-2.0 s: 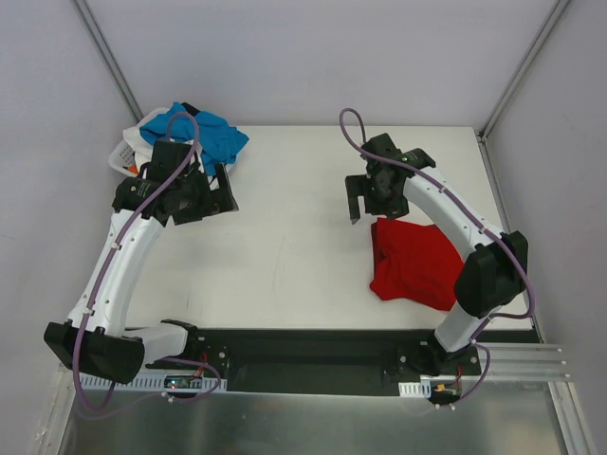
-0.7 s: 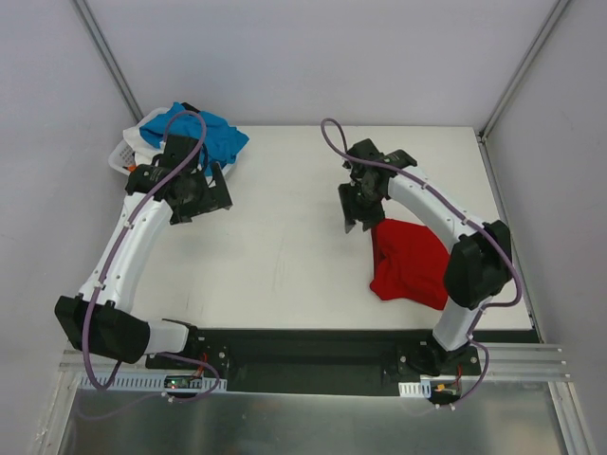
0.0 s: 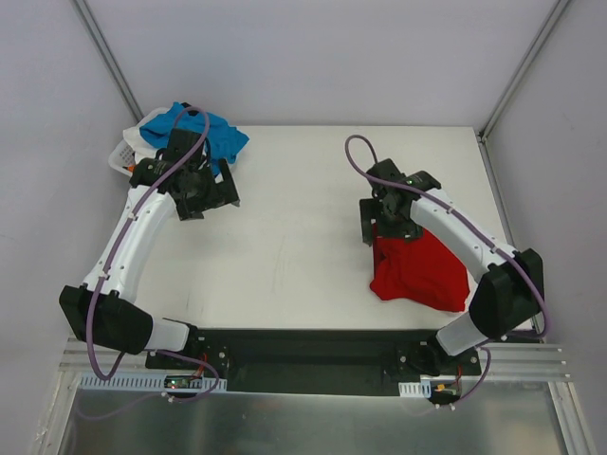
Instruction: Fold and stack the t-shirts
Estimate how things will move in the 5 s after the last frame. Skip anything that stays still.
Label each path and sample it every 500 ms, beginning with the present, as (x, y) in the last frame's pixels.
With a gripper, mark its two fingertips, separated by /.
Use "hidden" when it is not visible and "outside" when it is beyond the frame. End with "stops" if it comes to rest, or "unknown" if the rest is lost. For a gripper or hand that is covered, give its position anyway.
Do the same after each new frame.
red t-shirt: (419, 264) (419, 264) (419, 264) (419, 264) (419, 267) (419, 267) (419, 267) (421, 268) (432, 270) stops
robot's right gripper: (372, 243)/(405, 241) (405, 247)/(405, 247) (403, 257)/(403, 257) (390, 264)/(390, 264) (393, 271)/(393, 271) (380, 221)/(380, 221) (377, 245)/(377, 245) (395, 256)/(395, 256) (412, 252)/(412, 252) (429, 261)/(429, 261) (440, 268)/(440, 268)

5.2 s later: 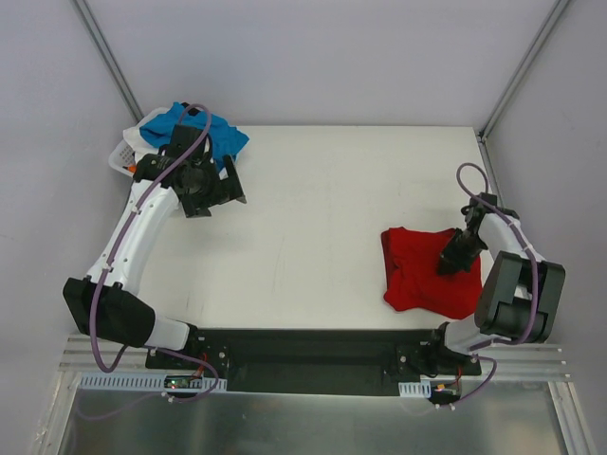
red t-shirt: (432, 270) (432, 272) (432, 272) (435, 272) (447, 275) (457, 277) (464, 280) (463, 276) (458, 269) stops
robot's left gripper: (211, 212)/(245, 200) (213, 212)/(247, 200) (213, 213)/(246, 201) (213, 213)/(247, 201) (215, 212)/(249, 201) (217, 211)/(251, 201) (218, 211)/(252, 201) (218, 211)/(252, 201) (200, 204)/(237, 198) (194, 196)/(226, 186) (188, 180)/(219, 170)
robot's right gripper: (440, 273)/(440, 273) (437, 280)/(437, 280) (438, 279)/(438, 279) (439, 279)/(439, 279) (454, 282)/(454, 282) (470, 286)/(470, 286) (477, 287)/(477, 287) (484, 289)/(484, 289) (415, 218)/(442, 234) (408, 259)/(415, 263) (407, 250)/(419, 258)

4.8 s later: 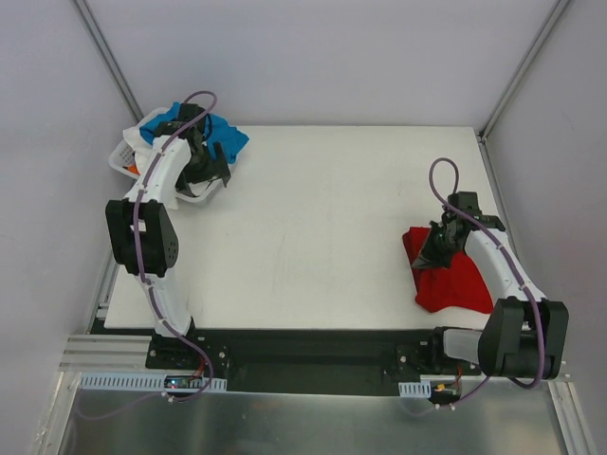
blue t-shirt: (197, 138) (197, 139) (198, 140) (206, 175) (224, 253) (233, 282) (234, 284) (235, 286) (237, 287) (251, 280) (268, 263)
robot's left gripper: (192, 193)/(223, 184) (186, 153)/(217, 142) (201, 156)/(202, 156) (203, 116)/(204, 115) (241, 246)/(242, 246) (217, 236)/(250, 225) (207, 273)/(238, 261) (193, 312)/(225, 296) (231, 267)/(236, 264) (252, 237)/(253, 237) (257, 214)/(258, 214)
robot's right gripper: (414, 264)/(414, 265) (406, 252)/(418, 258) (400, 271)/(410, 277) (392, 280)/(402, 284) (383, 273)/(393, 277) (376, 258)/(385, 262) (367, 253)/(376, 256) (361, 253)/(370, 255) (362, 250)/(371, 252) (365, 252)/(374, 254) (366, 255)/(375, 257)

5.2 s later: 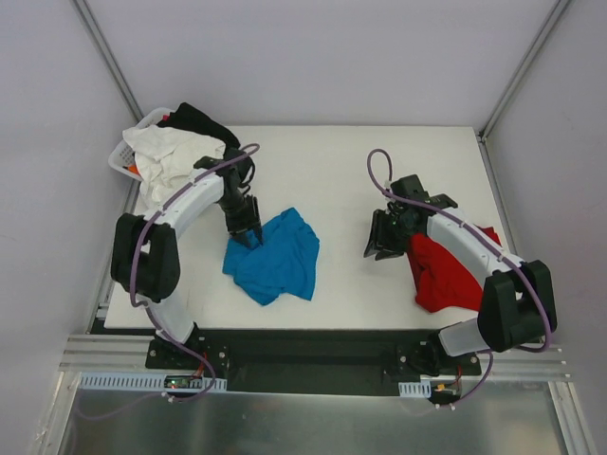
blue t-shirt: (274, 257) (273, 257) (271, 256) (275, 243) (350, 192) (354, 211) (359, 229) (364, 238) (371, 233) (366, 226) (354, 217)
robot's left gripper: (251, 246)/(262, 242) (239, 253)/(266, 243) (235, 283)/(259, 272) (242, 254)/(266, 244) (263, 247)/(286, 239) (274, 252)/(298, 245) (269, 254)/(293, 247) (257, 226)/(269, 223) (236, 224)/(250, 220) (242, 223)/(258, 219) (238, 227)/(254, 222)
robot's right gripper: (365, 255)/(376, 257) (336, 251)/(352, 253) (291, 263)/(301, 263) (304, 229)/(304, 229) (357, 164)/(357, 165) (362, 243)/(362, 243) (392, 220)/(392, 220) (362, 238)/(363, 238) (381, 213)/(381, 213) (420, 226)/(420, 226) (358, 238)/(358, 238)

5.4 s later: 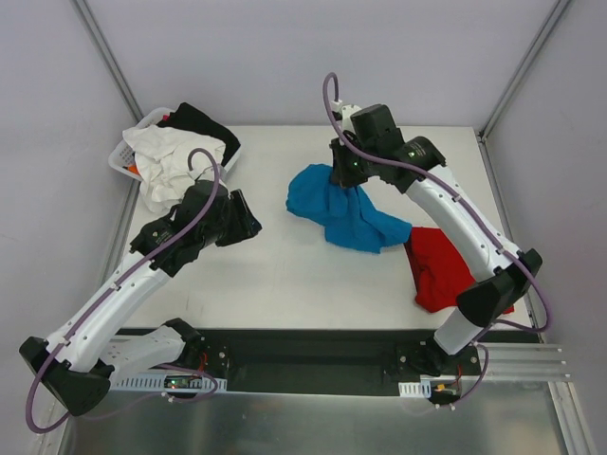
robot's left gripper: (243, 229)/(259, 224) (246, 230)/(264, 226) (276, 240)/(298, 238) (272, 249)/(304, 245) (274, 247)/(303, 241) (288, 226)/(315, 220) (283, 243)/(310, 237) (311, 236)/(312, 236) (307, 171)/(313, 170) (290, 217)/(297, 216) (286, 239)/(293, 237)
robot's right gripper: (334, 180)/(334, 180) (331, 192)/(362, 184) (353, 235)/(383, 231) (353, 235)/(380, 233) (350, 244)/(375, 243) (360, 218)/(384, 223) (381, 201)/(404, 211) (384, 200)/(407, 210) (362, 229)/(385, 236) (354, 234)/(365, 237) (345, 222)/(349, 223)

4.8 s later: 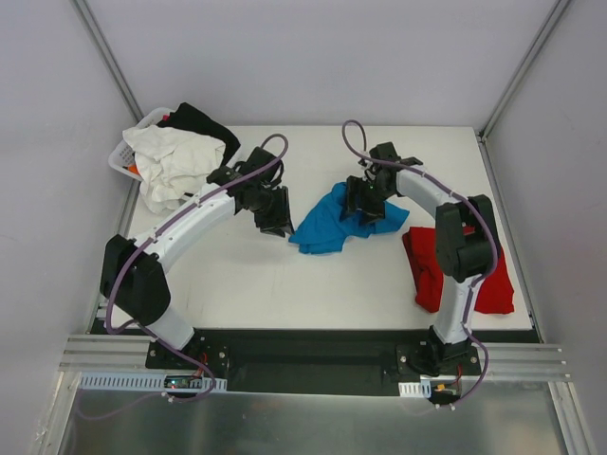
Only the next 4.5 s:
blue t-shirt: (345, 219) (356, 211) (366, 204) (372, 201) (370, 207) (375, 202) (388, 192) (394, 197) (399, 211) (398, 213)
robot's left gripper: (286, 234)/(294, 232) (294, 241)/(301, 240) (332, 229)/(339, 228) (334, 232)/(343, 230) (327, 202)/(357, 194) (346, 215)/(372, 202) (346, 227)/(371, 216) (328, 219)/(356, 213) (371, 200)/(392, 182) (352, 242)/(372, 220)
robot's right gripper: (341, 220)/(359, 224) (347, 221)/(347, 221) (359, 168)/(359, 168) (389, 166)/(389, 166) (389, 182)/(390, 182) (390, 164)/(390, 164) (413, 153)/(413, 153) (425, 163)/(425, 163) (433, 179)/(433, 179) (429, 177)/(429, 177)

